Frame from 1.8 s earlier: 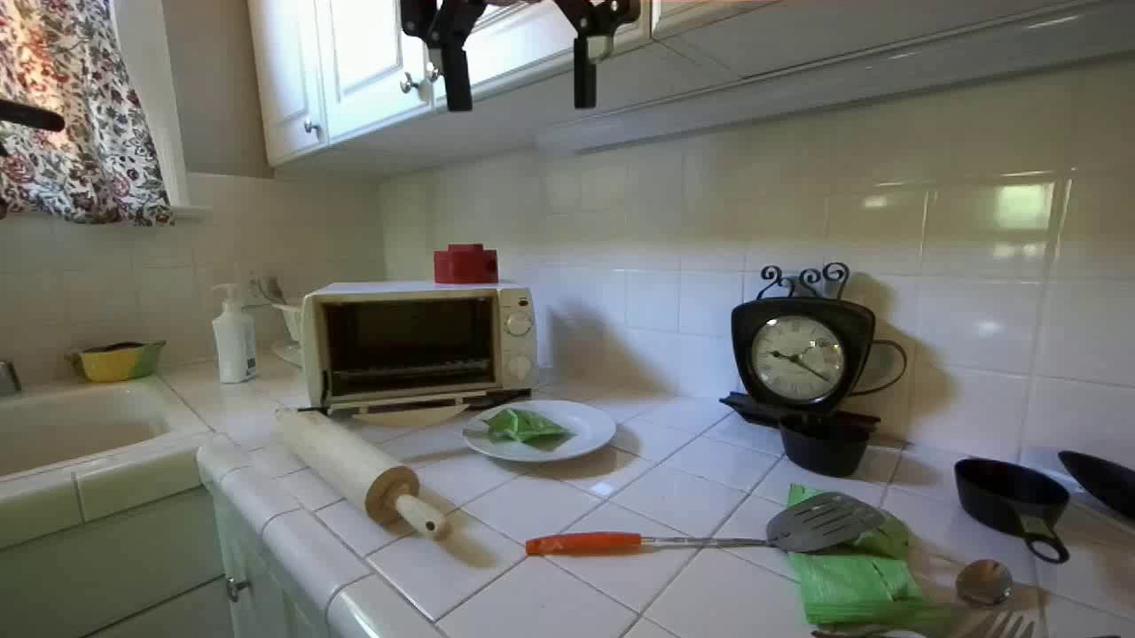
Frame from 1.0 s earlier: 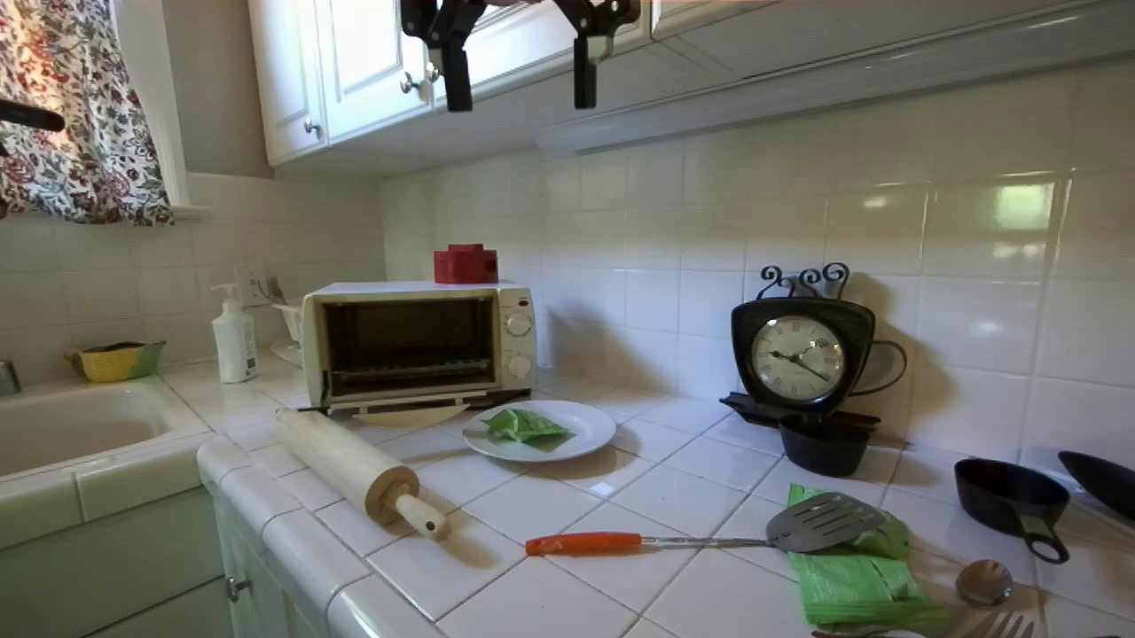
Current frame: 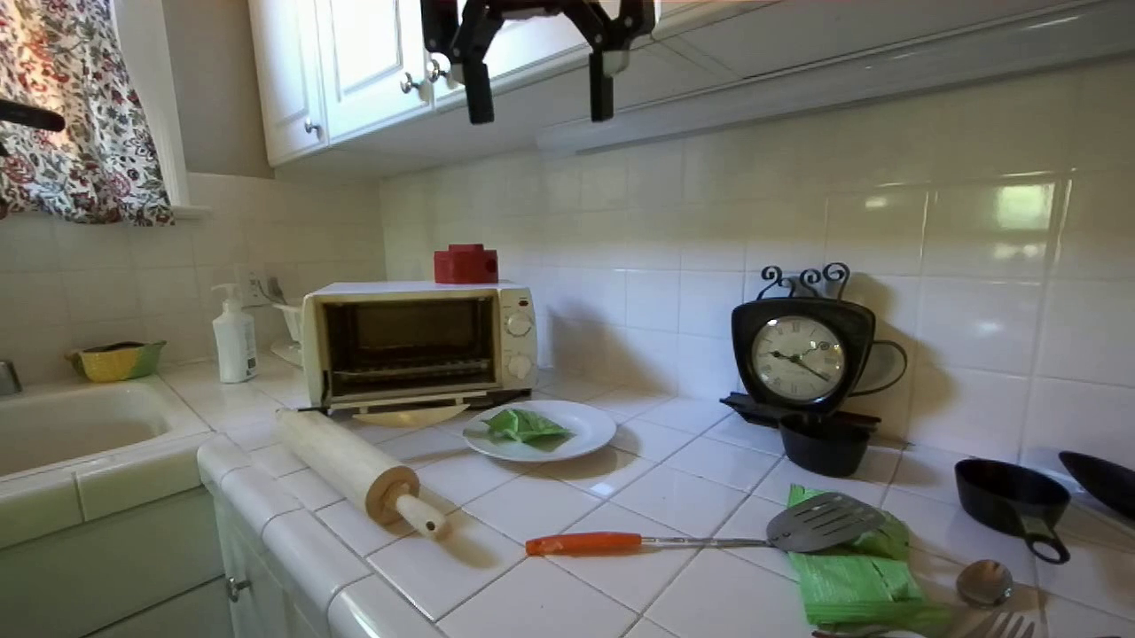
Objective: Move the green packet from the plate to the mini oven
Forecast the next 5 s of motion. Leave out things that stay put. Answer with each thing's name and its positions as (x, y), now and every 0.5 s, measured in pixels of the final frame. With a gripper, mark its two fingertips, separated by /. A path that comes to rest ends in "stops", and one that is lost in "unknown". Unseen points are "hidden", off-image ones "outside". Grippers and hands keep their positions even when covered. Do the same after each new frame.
gripper: (605, 119)/(493, 123) (631, 210)/(540, 190) (609, 313)/(539, 275) (589, 361)/(526, 326) (586, 369)/(523, 334) (578, 415)/(520, 379) (598, 433)/(547, 394) (584, 407)/(536, 373) (565, 410)/(518, 378) (565, 426)/(519, 391) (569, 446)/(528, 404)

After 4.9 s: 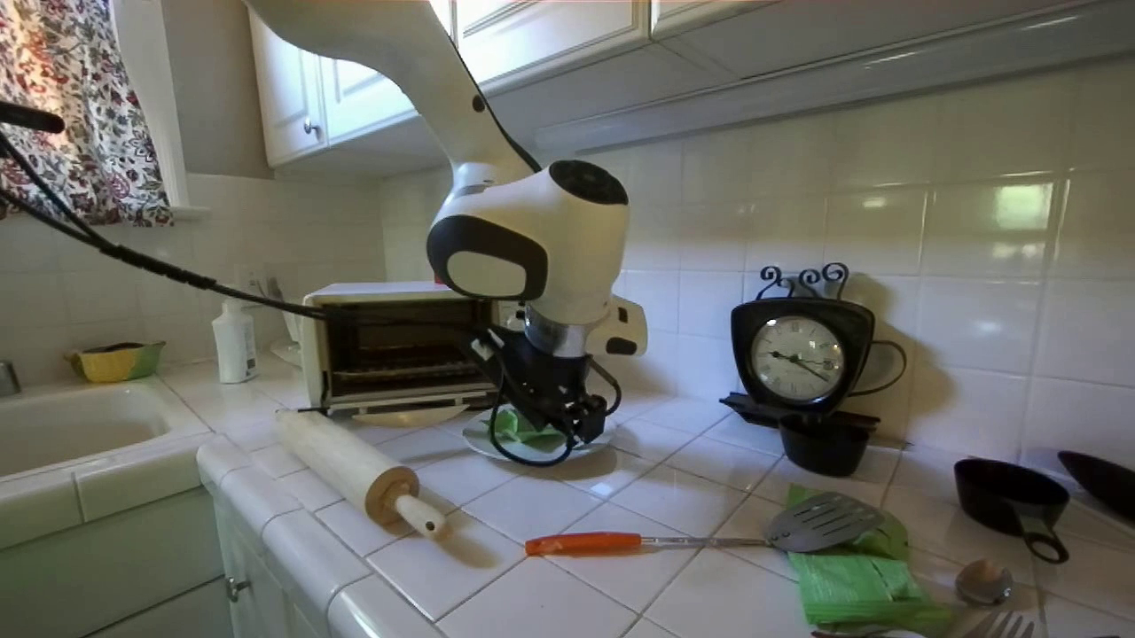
green packet: (523, 425) (523, 425) (523, 425) (523, 425) (524, 428) (526, 429) (528, 429) (529, 428) (537, 426) (565, 434) (557, 468)
gripper: (570, 445)/(528, 403) (558, 443)/(529, 411) (547, 428)/(539, 420) (545, 432)/(534, 419) (544, 454)/(518, 412) (547, 448)/(524, 413) (541, 434)/(536, 427) (540, 430)/(539, 429) (553, 418)/(553, 418) (569, 373)/(569, 372) (567, 337)/(566, 336)

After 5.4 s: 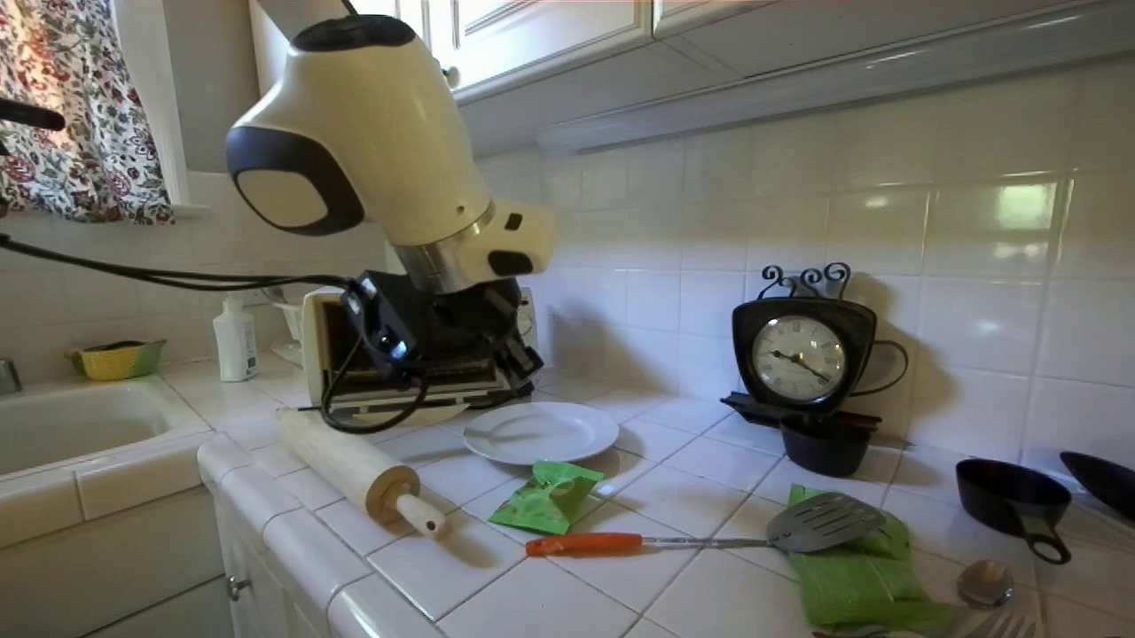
gripper: (525, 391)/(524, 391) (493, 478)/(493, 478) (505, 569)/(504, 569) (552, 459)/(551, 458) (529, 369)/(528, 368) (515, 415)/(514, 414) (566, 456)/(539, 440) (623, 472)/(554, 437) (621, 470)/(549, 434) (611, 469)/(544, 433) (604, 486)/(540, 444)

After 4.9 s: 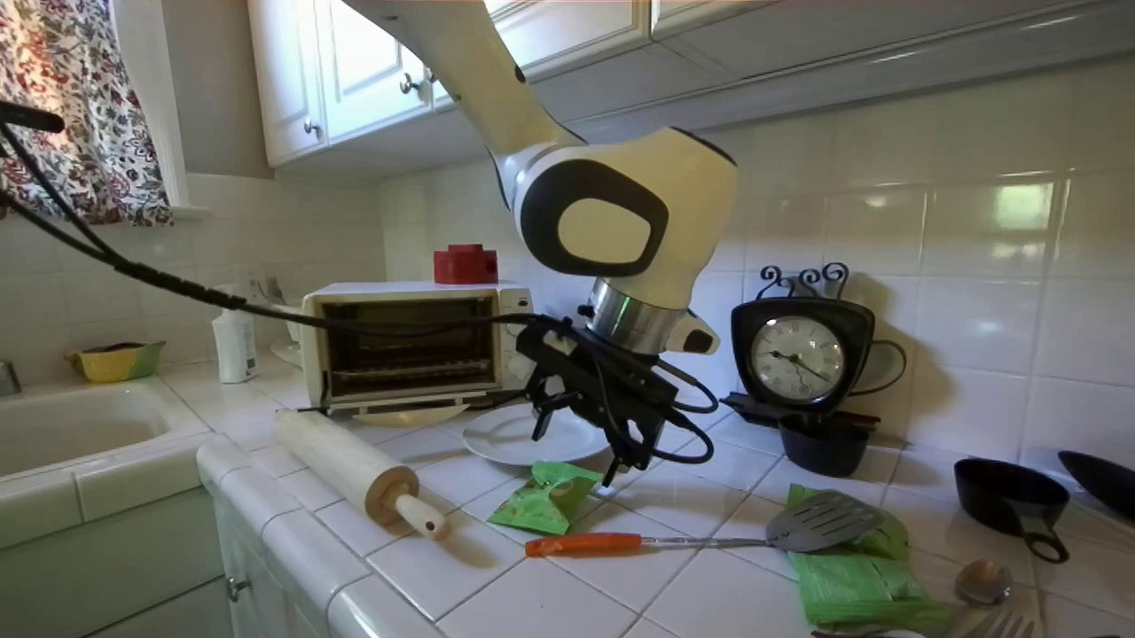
green packet: (548, 496) (547, 496) (541, 498) (533, 485) (525, 467) (516, 443) (506, 405) (495, 368) (485, 371) (486, 368) (484, 358)
gripper: (606, 483)/(541, 442) (602, 506)/(539, 462) (579, 499)/(549, 478) (565, 489)/(561, 487) (553, 472)/(552, 471) (538, 429)/(537, 428) (540, 346)/(539, 346) (511, 346)/(510, 346) (496, 362)/(495, 362) (499, 361)/(498, 360) (491, 340)/(490, 340)

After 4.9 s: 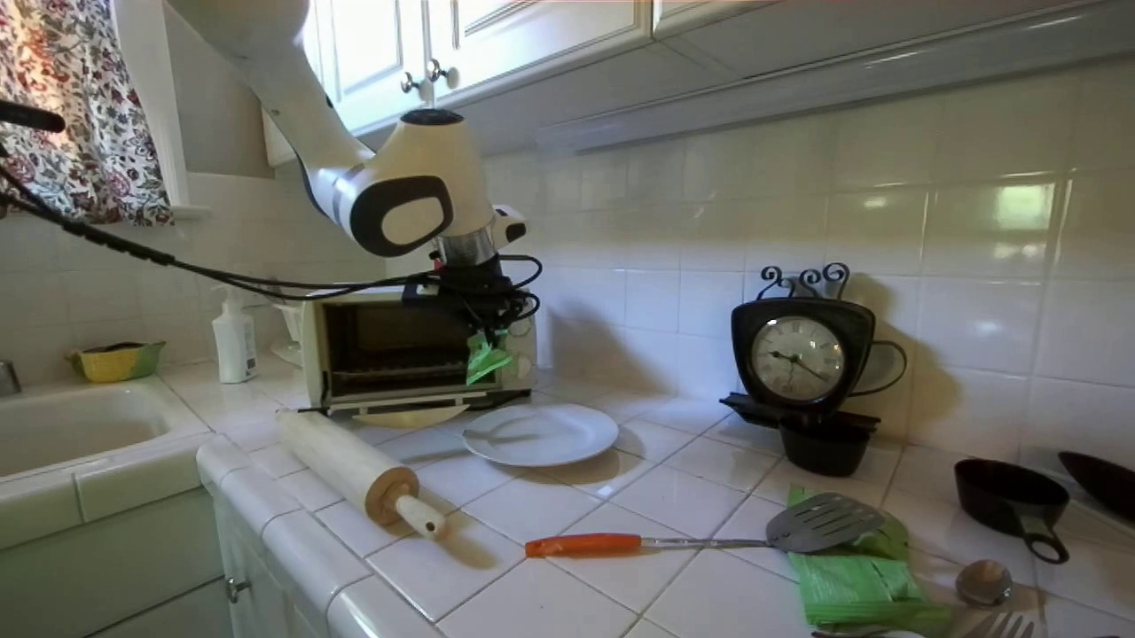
green packet: (486, 360) (480, 354) (474, 350) (471, 351) (467, 356) (464, 362) (465, 357) (467, 348) (457, 342) (447, 340) (444, 343)
gripper: (495, 343)/(493, 343) (484, 341)/(483, 341) (472, 337)/(471, 337) (470, 338)/(469, 338) (459, 359)/(458, 359) (465, 354)/(464, 354) (466, 349)/(464, 349) (475, 333)/(474, 333) (456, 326)/(455, 326) (445, 320)/(444, 320) (441, 329)/(437, 330)

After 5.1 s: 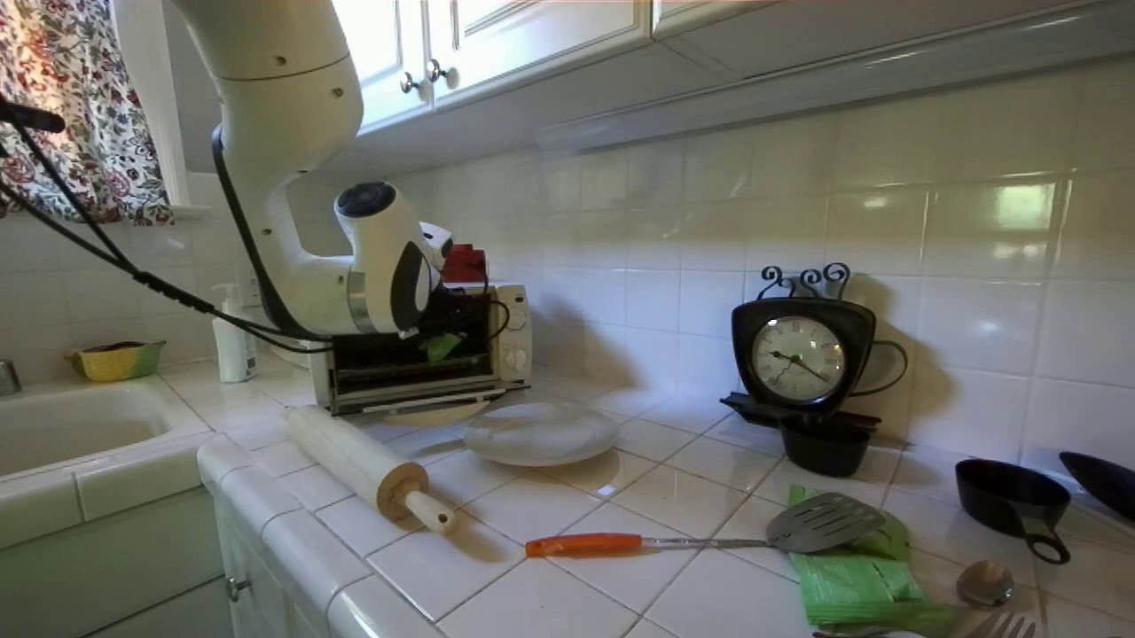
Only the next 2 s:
gripper: (443, 329)/(435, 331) (472, 316)/(440, 327) (443, 327)/(393, 334) (389, 343)/(338, 335) (367, 334)/(331, 317)

